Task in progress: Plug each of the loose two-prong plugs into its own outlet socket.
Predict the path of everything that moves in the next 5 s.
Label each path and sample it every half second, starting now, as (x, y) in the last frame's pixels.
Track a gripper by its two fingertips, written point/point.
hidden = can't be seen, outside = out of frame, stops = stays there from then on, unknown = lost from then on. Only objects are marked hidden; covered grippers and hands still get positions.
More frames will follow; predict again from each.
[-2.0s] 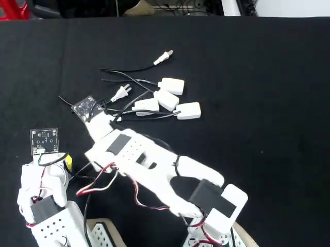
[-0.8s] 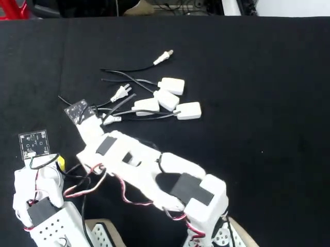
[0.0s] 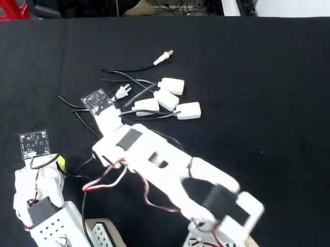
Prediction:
white outlet socket with black cord: (107, 151) (135, 113) (185, 78) (209, 72) (217, 78) (221, 87) stops
left gripper: (54, 157)/(60, 156) (54, 157)/(60, 156) (57, 157)/(63, 156) (61, 156)/(68, 156) (60, 153)/(67, 153) (62, 148)/(70, 148) (74, 146)/(84, 147) (124, 117)/(141, 125) (147, 111)/(164, 119) (170, 104)/(188, 113) (193, 98)/(211, 107)
right gripper: (115, 147)/(121, 139) (144, 112)/(151, 103) (194, 77)/(202, 71) (217, 70)/(225, 65) (221, 75)/(234, 71) (219, 89)/(238, 81) (218, 104)/(237, 86) (236, 146)/(255, 142) (257, 164)/(273, 164) (278, 181)/(292, 185) (299, 199)/(311, 207)

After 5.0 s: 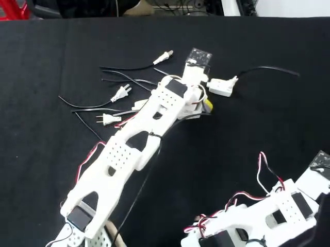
white outlet socket with black cord: (188, 111) (176, 122) (164, 134) (152, 145) (150, 142) (145, 139) (135, 135) hidden (67, 171) (82, 167) (86, 166)
white two-prong plug with black cord: (109, 119) (104, 120) (98, 120) (92, 121) (93, 121) (93, 120) hidden (94, 121) (94, 121) (94, 121) hidden
left gripper: (193, 98)/(211, 107) (180, 109)/(197, 117) (167, 120)/(182, 128) (155, 132)/(167, 138) (149, 138)/(165, 135) (140, 139)/(160, 132) (129, 133)/(148, 128) (91, 135)/(109, 132) (62, 158)/(80, 155) (72, 158)/(99, 152) (76, 157)/(101, 153)

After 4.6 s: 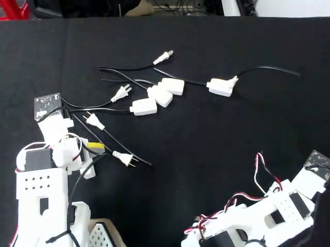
white outlet socket with black cord: (86, 166) (86, 166) (86, 166) (86, 166) (88, 165) (97, 159) (103, 157) (106, 158) (109, 159) (110, 174) (110, 181)
left gripper: (75, 157)/(104, 150) (77, 157)/(100, 153) (78, 157)/(96, 156) (73, 157)/(88, 154) (80, 165)/(95, 163) (83, 159)/(94, 155) (89, 153)/(94, 155) (97, 152)/(97, 162) (105, 150)/(100, 169) (102, 166)/(104, 185) (95, 169)/(101, 183)
right gripper: (295, 199)/(307, 207) (295, 199)/(307, 207) (295, 199)/(307, 207) (295, 199)/(307, 207) (295, 199)/(307, 207) (295, 199)/(307, 207) (295, 199)/(307, 207) (295, 199)/(307, 207) (295, 199)/(307, 207) (279, 186)/(292, 193) (238, 178)/(249, 178)

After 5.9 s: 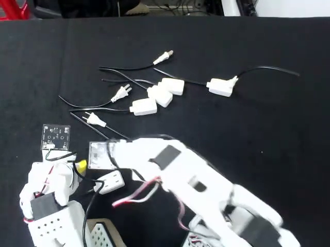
left gripper: (77, 160)/(85, 161) (75, 163)/(82, 163) (73, 166)/(80, 166) stops
right gripper: (135, 168)/(135, 150) (135, 162)/(136, 149) (135, 157)/(137, 148) (148, 142)/(152, 134) (151, 140)/(155, 132) (149, 138)/(153, 130) (146, 137)/(150, 129) (144, 138)/(148, 129) (145, 140)/(149, 132) (149, 141)/(153, 133) (152, 140)/(156, 132)

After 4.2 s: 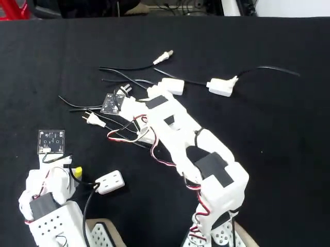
white two-prong plug with black cord: (148, 138) (152, 138) (156, 137) hidden (163, 137) (148, 138) (124, 140) (100, 143) (101, 144) (104, 151) hidden
left gripper: (74, 168)/(80, 168) (74, 168)/(80, 167) (74, 167)/(80, 167) (74, 167)/(80, 167) (74, 167)/(80, 167) (77, 158)/(88, 160) (84, 141)/(100, 150) (90, 125)/(113, 139) (93, 126)/(115, 142) (97, 128)/(120, 149) (87, 132)/(108, 137)
right gripper: (146, 142)/(151, 133) (150, 141)/(154, 132) (154, 140)/(158, 132) (157, 137)/(161, 129) (159, 137)/(163, 129) (147, 140)/(150, 132) (126, 143)/(129, 135) (105, 146)/(107, 138) (106, 147)/(109, 139) (107, 153)/(110, 145) (116, 143)/(120, 135)

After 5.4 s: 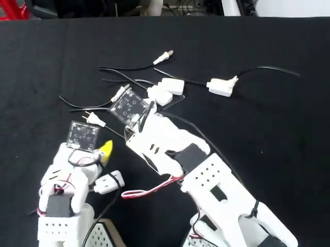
white outlet socket with black cord: (110, 182) (110, 182) (110, 182) (110, 182) (104, 176) (106, 164) (112, 159) (115, 157) stops
left gripper: (93, 135)/(111, 140) (77, 151)/(88, 154) (84, 162)/(92, 172) (96, 171)/(103, 191) (101, 167)/(110, 183) (108, 154)/(118, 167) (104, 148)/(116, 156) (85, 152)/(101, 154) (66, 162)/(82, 161) (70, 161)/(82, 161) (71, 160)/(81, 160)
right gripper: (127, 131)/(132, 123) (156, 111)/(163, 105) (172, 104)/(179, 99) (184, 101)/(192, 96) (186, 100)/(194, 95) (186, 100)/(194, 95) (178, 103)/(185, 98) (157, 120)/(163, 114) (127, 148)/(133, 140) (123, 152)/(129, 144) (125, 151)/(131, 144)

